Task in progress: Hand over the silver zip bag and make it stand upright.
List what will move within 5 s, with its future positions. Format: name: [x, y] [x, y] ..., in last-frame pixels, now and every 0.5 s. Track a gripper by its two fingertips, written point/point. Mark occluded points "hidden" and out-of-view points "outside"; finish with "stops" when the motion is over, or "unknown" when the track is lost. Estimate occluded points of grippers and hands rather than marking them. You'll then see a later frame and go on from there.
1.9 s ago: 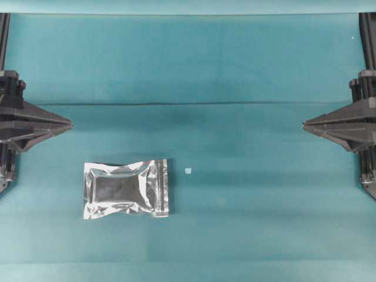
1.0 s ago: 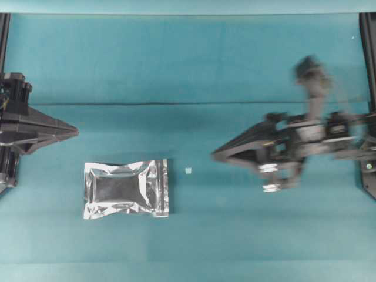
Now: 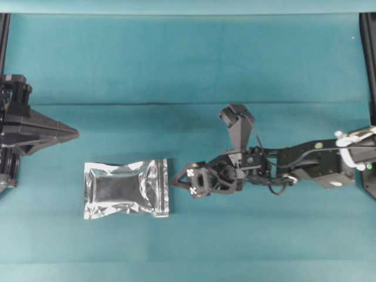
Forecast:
silver zip bag: [126, 189] [126, 189] [126, 189] [127, 188] [133, 185] [159, 180] [186, 174] [185, 157] [190, 162] stops
left gripper: [79, 133]/[79, 136] [77, 134]/[77, 136] [76, 134]/[76, 136] [76, 134]/[76, 136] [75, 133]/[75, 136] [74, 133]/[74, 135] [74, 133]/[74, 135] [74, 135]/[74, 137] [75, 137]/[75, 139] [79, 137]/[79, 139] [94, 137]/[94, 152]
right gripper: [172, 181]/[172, 183] [160, 183]/[160, 185] [150, 183]/[150, 186] [151, 180]/[151, 183] [155, 177]/[155, 179] [169, 170]/[169, 173] [183, 164]/[183, 166] [182, 146]/[182, 149] [185, 151]/[185, 154] stops

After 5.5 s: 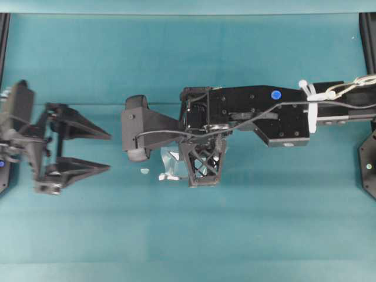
silver zip bag: [192, 163] [192, 163] [191, 163] [190, 163] [189, 160] [189, 159] [188, 156] stops
left gripper: [111, 137]/[110, 167] [150, 142]/[149, 177] [183, 144]/[182, 180] [192, 149]/[192, 173] [193, 157]/[193, 168] stops
right gripper: [187, 151]/[187, 153] [187, 151]/[187, 153] [186, 151]/[186, 153] [186, 151]/[186, 153] [186, 150]/[186, 153] [186, 146]/[186, 158] [190, 135]/[189, 164] [225, 134]/[222, 169] [254, 133]/[250, 168] [275, 130]/[274, 164] [276, 126]/[275, 159]

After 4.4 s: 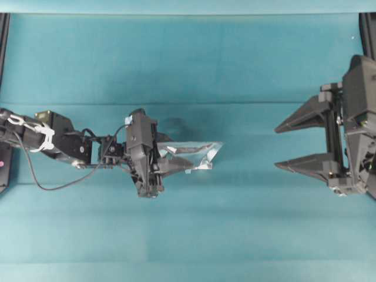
right gripper: [274, 130]/[274, 164] [276, 127]/[275, 160] stops

